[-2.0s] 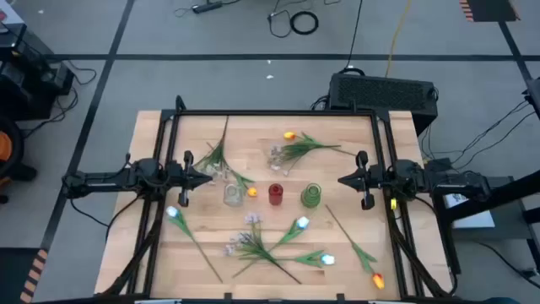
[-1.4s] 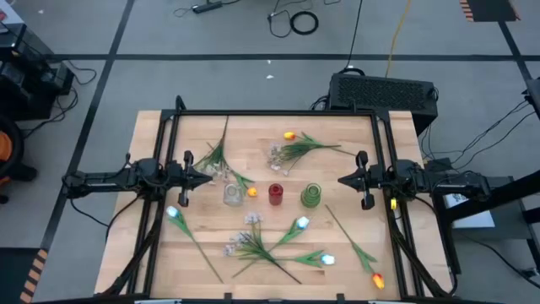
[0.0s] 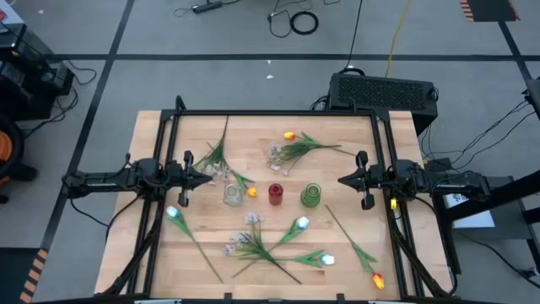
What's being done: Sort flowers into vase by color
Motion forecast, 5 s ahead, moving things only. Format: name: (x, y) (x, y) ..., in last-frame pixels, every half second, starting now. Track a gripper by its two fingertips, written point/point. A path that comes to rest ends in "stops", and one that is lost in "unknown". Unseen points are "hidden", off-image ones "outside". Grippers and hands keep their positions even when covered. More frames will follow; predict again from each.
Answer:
robot's left gripper: (212, 179)/(212, 180) (212, 179)/(212, 180) (212, 179)/(212, 180) (212, 179)/(212, 180) (212, 179)/(212, 180) (212, 179)/(212, 180) (212, 179)/(212, 180) (212, 179)/(212, 180) (212, 179)/(212, 180) (203, 170)/(203, 171) (212, 167)/(212, 168)
robot's right gripper: (338, 180)/(338, 180) (338, 180)/(338, 180) (338, 180)/(338, 180) (338, 180)/(338, 180) (338, 177)/(338, 177) (338, 177)/(338, 177) (343, 167)/(343, 167) (354, 131)/(354, 131) (331, 148)/(331, 148) (311, 174)/(311, 174) (313, 185)/(313, 185)

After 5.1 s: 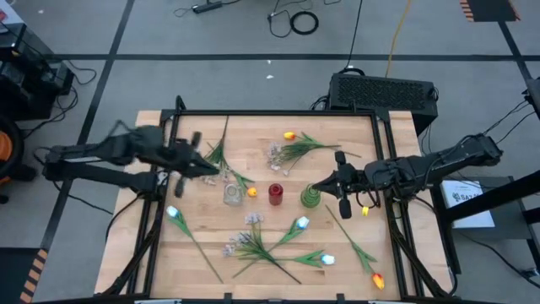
yellow-orange tulip: (359, 251) (359, 251) (359, 251) (359, 251) (359, 251) (359, 251) (359, 250) (360, 250) (359, 257) (352, 269) (343, 249)
robot's left gripper: (221, 173)/(221, 174) (229, 192)/(229, 193) (228, 208)/(228, 209) (228, 208)/(228, 208) (230, 199)/(230, 200) (230, 201)/(230, 202) (230, 197)/(230, 198) (231, 195)/(231, 196) (231, 195)/(231, 196) (232, 194)/(232, 195) (250, 197)/(250, 211)
robot's right gripper: (312, 189)/(312, 189) (315, 205)/(315, 205) (316, 213)/(316, 213) (336, 229)/(336, 229) (348, 244)/(349, 242) (349, 248)/(355, 242) (354, 247)/(358, 242) (357, 244)/(358, 243) (355, 253)/(355, 253) (344, 272)/(344, 272) (335, 244)/(335, 244)

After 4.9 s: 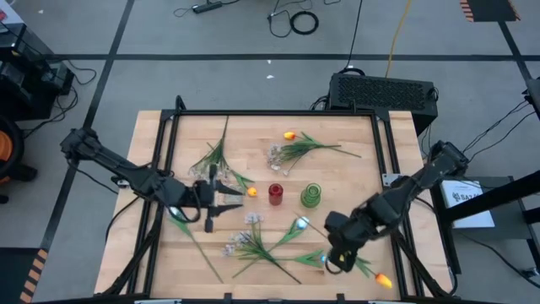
yellow-orange tulip: (347, 253) (326, 233) (328, 236) (327, 236) (328, 237) (328, 237) (329, 236) (330, 236) (313, 207) (291, 220) (271, 187)
robot's left gripper: (245, 195)/(244, 206) (272, 202)/(272, 216) (287, 202)/(286, 213) (287, 193)/(286, 201) (286, 193)/(284, 197) (286, 196)/(285, 198) (285, 197)/(285, 198) (283, 201)/(283, 202) (259, 198)/(259, 198) (237, 214)/(237, 214) (236, 208)/(236, 208)
robot's right gripper: (341, 249)/(341, 249) (317, 229)/(317, 229) (319, 231)/(319, 231) (319, 231)/(319, 231) (320, 232)/(320, 232) (320, 233)/(320, 232) (319, 235)/(321, 231) (307, 223)/(310, 211) (316, 169)/(318, 151) (322, 170)/(325, 154) (291, 202)/(290, 186)

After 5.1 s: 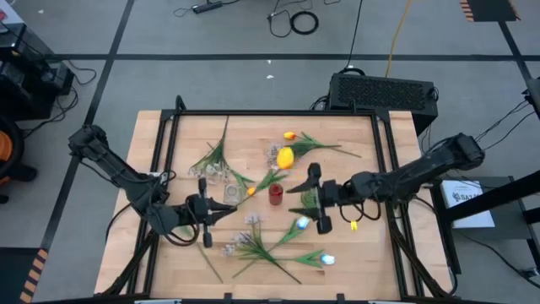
yellow-orange tulip: (267, 178) (293, 197) (293, 187) (297, 194) (298, 195) (298, 194) (307, 194) (312, 188) (316, 181) (318, 171) (331, 162)
robot's left gripper: (238, 208)/(238, 209) (251, 213)/(251, 214) (261, 215)/(261, 215) (261, 215)/(261, 216) (261, 215)/(261, 216) (257, 215)/(257, 226) (247, 211)/(247, 226) (241, 208)/(241, 222) (241, 208)/(241, 222) (242, 203)/(242, 217) (243, 200)/(243, 214)
robot's right gripper: (288, 209)/(286, 193) (284, 212)/(281, 195) (282, 214)/(279, 197) (281, 209)/(280, 201) (280, 206)/(280, 206) (282, 202)/(281, 202) (293, 201)/(293, 201) (297, 196)/(297, 195) (303, 191)/(303, 191) (303, 181)/(303, 181) (314, 170)/(314, 169)

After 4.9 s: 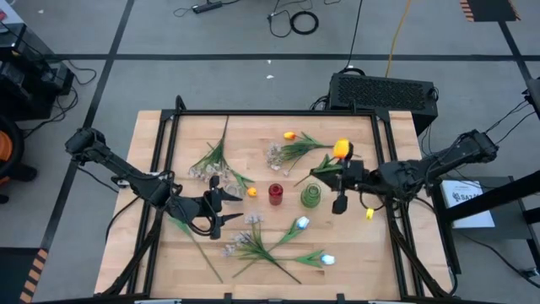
yellow-orange tulip: (327, 164) (350, 153) (341, 155) (345, 157) (354, 157) (349, 162) (343, 166) (341, 168) stops
robot's left gripper: (242, 200)/(243, 214) (247, 192)/(248, 206) (247, 186)/(249, 199) (240, 197)/(241, 210) (244, 225)/(244, 238) (248, 233)/(248, 247) (250, 226)/(251, 239) (252, 222)/(254, 235) stops
robot's right gripper: (311, 172)/(311, 172) (332, 160)/(332, 160) (323, 165)/(323, 165) (327, 167)/(327, 166) (334, 170)/(334, 169) (330, 175)/(330, 175) (329, 177)/(329, 176) (334, 179)/(334, 179) (332, 175)/(332, 174) (330, 174)/(330, 174) (327, 176)/(328, 175)

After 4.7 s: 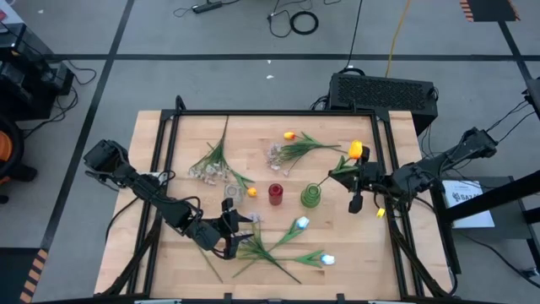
yellow-orange tulip: (343, 166) (336, 170) (330, 174) (324, 176) (321, 176) (317, 175) (315, 174) (313, 172) stops
robot's right gripper: (328, 173)/(328, 173) (327, 176)/(327, 176) (321, 181)/(321, 181) (317, 179)/(317, 178) (313, 178)/(314, 178) (312, 180)/(312, 180) (311, 183)/(313, 177) (317, 182)/(321, 172) (325, 171)/(329, 161) (338, 148)/(345, 141) (341, 149)/(347, 144)

